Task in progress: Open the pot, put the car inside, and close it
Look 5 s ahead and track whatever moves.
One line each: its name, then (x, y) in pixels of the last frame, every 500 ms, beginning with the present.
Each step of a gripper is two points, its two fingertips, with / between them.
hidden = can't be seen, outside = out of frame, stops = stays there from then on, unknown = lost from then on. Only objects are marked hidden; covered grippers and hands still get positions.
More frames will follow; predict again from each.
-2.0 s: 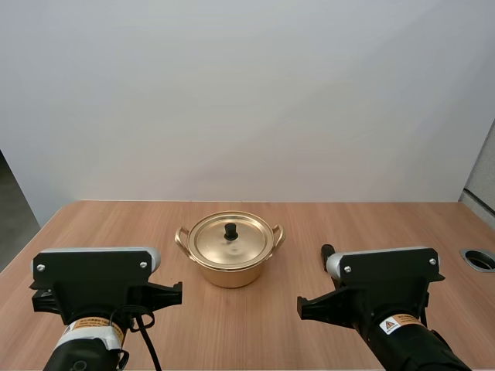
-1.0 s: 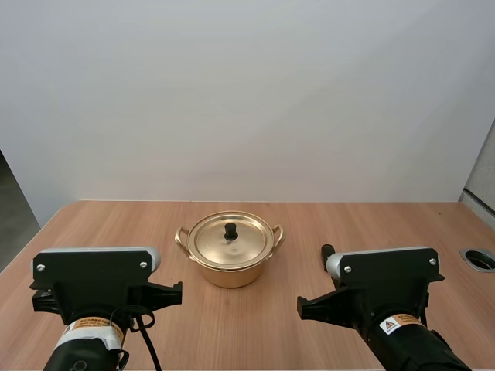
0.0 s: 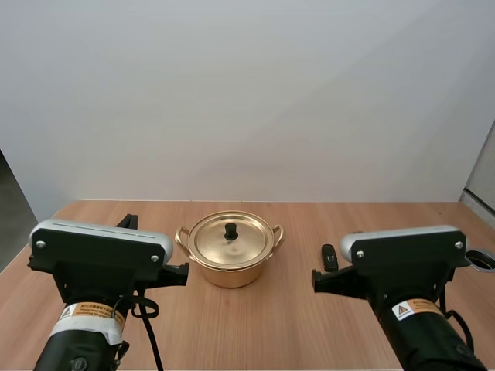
gold lid with black knob: (230, 240) (230, 240) (230, 240) (230, 240) (230, 240) (230, 240) (230, 240) (230, 240) (232, 237) (237, 234) (241, 238)
robot's left gripper: (133, 223)/(133, 223) (110, 191)/(110, 191) (137, 173)/(137, 173) (169, 219)/(203, 224) (226, 215)/(253, 223) (223, 213)/(245, 228) (224, 222)/(245, 237) (224, 220)/(241, 233) (228, 224)/(237, 231) (237, 202)/(238, 203) (233, 181)/(233, 181)
robot's right gripper: (352, 253)/(352, 253) (356, 180)/(356, 180) (346, 204)/(346, 204) (331, 222)/(365, 208) (332, 222)/(365, 208) (331, 222)/(365, 208) (331, 222)/(365, 208) (330, 221)/(364, 208) (330, 222)/(364, 209) (330, 222)/(364, 209) (329, 208)/(363, 197)

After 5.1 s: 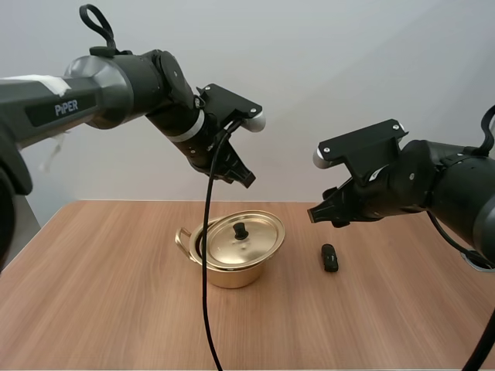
gold lid with black knob: (242, 239) (242, 239) (242, 239) (243, 239) (244, 240) (238, 196) (230, 142) (223, 88) (221, 75) (221, 72) (216, 53)
black toy car: (329, 258) (329, 258) (329, 258) (329, 258) (329, 258) (329, 258) (329, 258) (329, 258) (329, 258) (329, 258) (323, 238)
robot's left gripper: (233, 178)/(233, 178) (230, 194)/(250, 205) (233, 213)/(254, 223) (234, 222)/(254, 231) (238, 232)/(250, 238) (238, 220)/(247, 225) (224, 132)/(235, 138) (209, 71)/(223, 80) (205, 60)/(220, 69) stops
robot's right gripper: (329, 209)/(363, 198) (328, 214)/(362, 204) (328, 214)/(362, 204) (328, 214)/(362, 204) (328, 214)/(362, 204) (328, 216)/(362, 205) (323, 224)/(354, 217) (318, 236)/(346, 231) (316, 258)/(343, 253) (317, 263)/(343, 258) (322, 263)/(337, 260)

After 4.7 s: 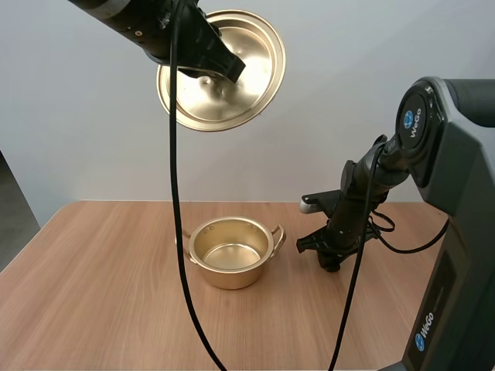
gold lid with black knob: (221, 70) (212, 41) (203, 12) hidden hidden hidden (197, 0) (218, 69) (226, 185) (227, 218) (227, 230)
black toy car: (329, 258) (319, 224) (308, 190) (269, 204) (234, 237) (233, 247) (232, 258) (231, 260) (231, 260) hidden hidden
robot's left gripper: (205, 59)/(221, 69) (204, 51)/(219, 60) outside outside outside outside outside (207, 43)/(222, 51) (221, 179)/(231, 185) (222, 222)/(232, 226) (222, 233)/(232, 237)
robot's right gripper: (320, 264)/(339, 260) (323, 261)/(338, 258) (321, 178)/(336, 174) (250, 203)/(263, 197) (225, 253)/(237, 245) (222, 263)/(242, 249) (248, 218)/(266, 206) (342, 149)/(342, 149) (359, 133)/(359, 133) (357, 132)/(357, 132) (353, 131)/(353, 131)

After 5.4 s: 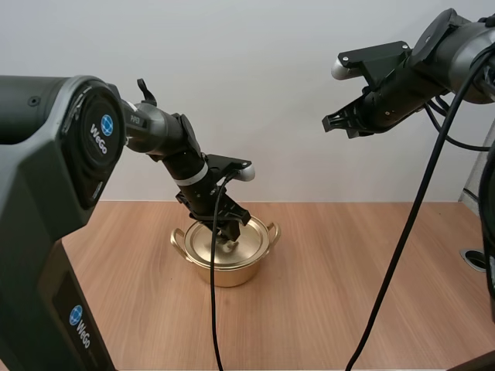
robot's left gripper: (219, 236)/(236, 243) (223, 187)/(235, 192) (219, 69)/(219, 69) (162, 16)/(162, 16) (61, 51)/(61, 51) (122, 173)/(122, 173) (135, 228)/(135, 228) (140, 265)/(140, 265) stops
robot's right gripper: (353, 132)/(353, 132) (352, 131)/(352, 131) (312, 114)/(312, 114) (328, 80)/(328, 80) (374, 95)/(374, 95) (351, 177)/(351, 177) (366, 230)/(366, 230) (362, 229)/(362, 229) (351, 233)/(351, 233) (351, 234)/(351, 234) (344, 251)/(344, 251)

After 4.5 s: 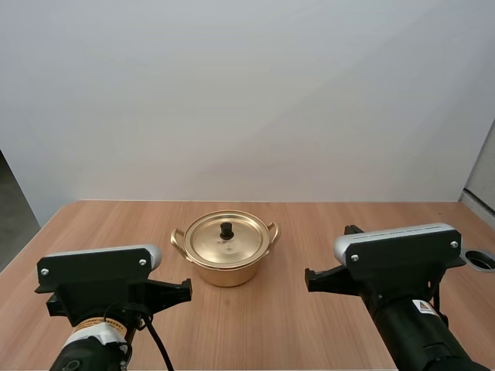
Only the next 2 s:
robot's right gripper: (351, 234)/(351, 234) (344, 251)/(344, 251) (351, 270)/(351, 270) (373, 274)/(373, 274) (376, 274)/(376, 274)

